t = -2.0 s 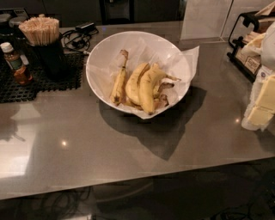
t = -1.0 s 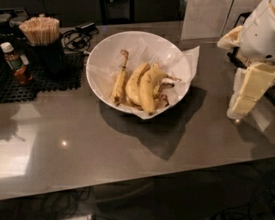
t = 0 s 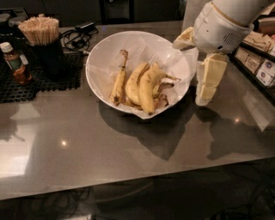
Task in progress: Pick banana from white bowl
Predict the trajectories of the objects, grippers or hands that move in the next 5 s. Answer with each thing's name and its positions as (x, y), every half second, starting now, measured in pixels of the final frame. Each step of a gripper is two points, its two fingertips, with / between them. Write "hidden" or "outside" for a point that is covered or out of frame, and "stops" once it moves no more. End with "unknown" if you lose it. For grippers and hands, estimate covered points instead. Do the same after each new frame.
robot gripper: (174, 46)/(201, 103) (156, 44)/(188, 94) (149, 40)/(183, 88) (144, 33)/(180, 81) (128, 22)/(173, 66) (125, 20)/(170, 65) (115, 25)/(162, 69) (108, 29)/(158, 70) (110, 25)/(159, 67) (111, 24)/(160, 68) (110, 30)/(158, 73)

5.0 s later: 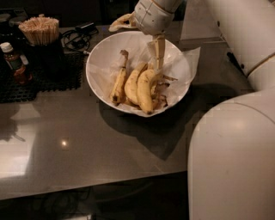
large yellow banana: (147, 87) (147, 87) (147, 88) (141, 86) (135, 83) (130, 79) (125, 74) stops
slim spotted banana: (119, 82) (119, 82) (119, 82) (119, 81) (119, 80) (118, 77) (118, 72) stops
curved yellow banana: (133, 83) (133, 84) (133, 84) (132, 83) (130, 81) (130, 79) stops
white paper-lined bowl: (138, 73) (138, 73) (138, 73) (138, 72) (137, 71) (137, 69) (137, 67) stops
robot gripper: (110, 30)/(158, 73) (108, 38)/(156, 83) (107, 44)/(155, 90) (113, 54)/(149, 89) (118, 64)/(143, 88) (121, 69)/(136, 85) (119, 66)/(128, 78) (119, 66)/(128, 78) (119, 67)/(129, 79) (117, 63)/(133, 81) (111, 51)/(145, 86)

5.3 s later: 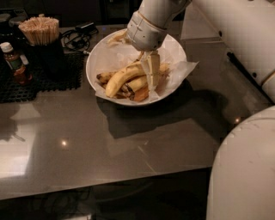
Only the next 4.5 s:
large yellow banana: (126, 76) (126, 76) (126, 76) (126, 76) (125, 76) (126, 77) (128, 77) (138, 72) (147, 67) (152, 56)
robot gripper: (107, 43)/(153, 89) (109, 46)/(152, 92) (110, 49)/(152, 94) (115, 60)/(143, 90) (121, 68)/(138, 89) (124, 69)/(138, 89) (128, 65)/(140, 82) (137, 59)/(150, 77) (147, 53)/(158, 73) (155, 38)/(164, 63)

